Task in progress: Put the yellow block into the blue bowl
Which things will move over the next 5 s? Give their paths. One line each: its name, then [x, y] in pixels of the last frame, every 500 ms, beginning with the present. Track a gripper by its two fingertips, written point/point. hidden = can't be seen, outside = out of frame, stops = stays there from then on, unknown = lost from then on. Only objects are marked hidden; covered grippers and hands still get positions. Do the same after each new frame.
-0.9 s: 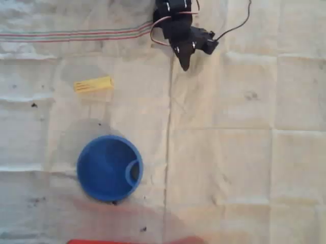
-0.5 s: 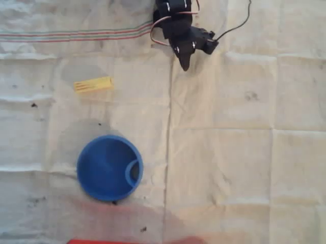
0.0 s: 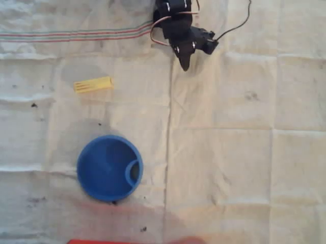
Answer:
gripper: [184, 69]/[184, 69] [184, 69]/[184, 69] [184, 69]/[184, 69] [185, 70]/[185, 70] [189, 75]/[189, 75] [161, 98]/[161, 98] [124, 83]/[124, 83] [103, 73]/[103, 74] [95, 72]/[98, 83] [81, 73]/[86, 88] [83, 73]/[89, 88]

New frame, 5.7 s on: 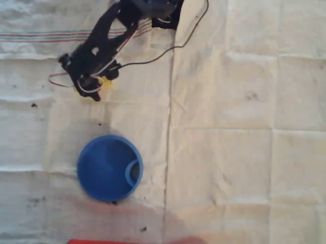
yellow block: [94, 85] [93, 84] [93, 89] [99, 117] [106, 146] [106, 165] [103, 175] stops
gripper: [91, 81]/[97, 95] [92, 81]/[95, 87] [90, 84]/[91, 87] [114, 117]/[116, 120] [108, 152]/[110, 154] [95, 154]/[97, 157] [91, 153]/[97, 167] [100, 127]/[100, 127] [141, 76]/[141, 76] [168, 46]/[169, 46] [169, 68]/[169, 68]

